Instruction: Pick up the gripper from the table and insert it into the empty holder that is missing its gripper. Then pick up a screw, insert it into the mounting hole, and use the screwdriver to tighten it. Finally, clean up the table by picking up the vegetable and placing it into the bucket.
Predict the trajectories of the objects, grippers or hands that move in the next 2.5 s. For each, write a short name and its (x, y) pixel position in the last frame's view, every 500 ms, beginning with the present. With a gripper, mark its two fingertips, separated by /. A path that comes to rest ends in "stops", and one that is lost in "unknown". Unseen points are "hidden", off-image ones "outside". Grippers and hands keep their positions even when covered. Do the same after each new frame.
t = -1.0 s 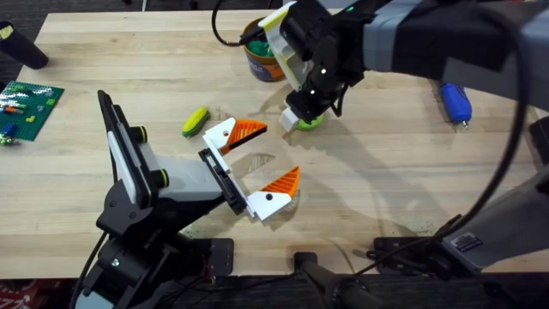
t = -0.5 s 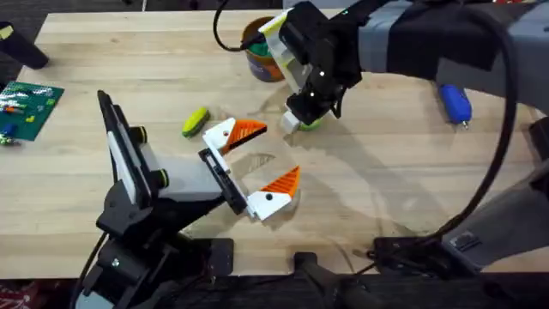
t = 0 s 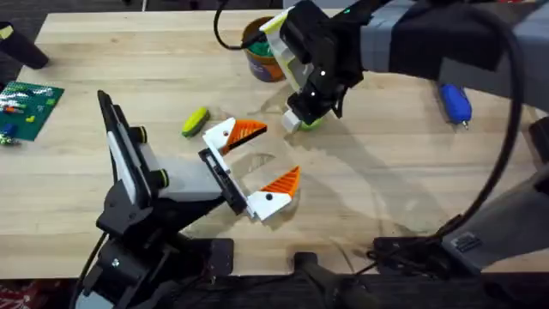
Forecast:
right gripper: (293, 125)/(303, 92) (297, 124)/(309, 90) (297, 128)/(306, 95) (299, 125)/(307, 98) (303, 121)/(305, 103) (303, 121)/(305, 103)

